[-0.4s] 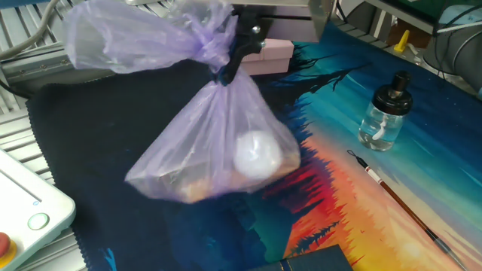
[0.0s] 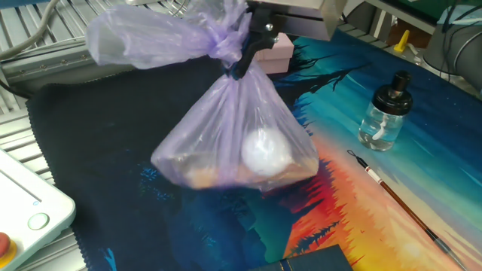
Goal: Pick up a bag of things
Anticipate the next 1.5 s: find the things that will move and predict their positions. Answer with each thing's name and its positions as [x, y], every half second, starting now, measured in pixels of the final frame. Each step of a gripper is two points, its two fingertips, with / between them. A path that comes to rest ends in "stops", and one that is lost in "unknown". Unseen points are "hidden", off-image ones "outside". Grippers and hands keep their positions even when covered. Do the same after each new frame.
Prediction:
purple plastic bag of items: [218, 102] [225, 98] [229, 101] [233, 104]
robot gripper: [236, 78]/[227, 71] [244, 75]/[234, 67] [249, 76]/[239, 68] [252, 78]/[242, 69]

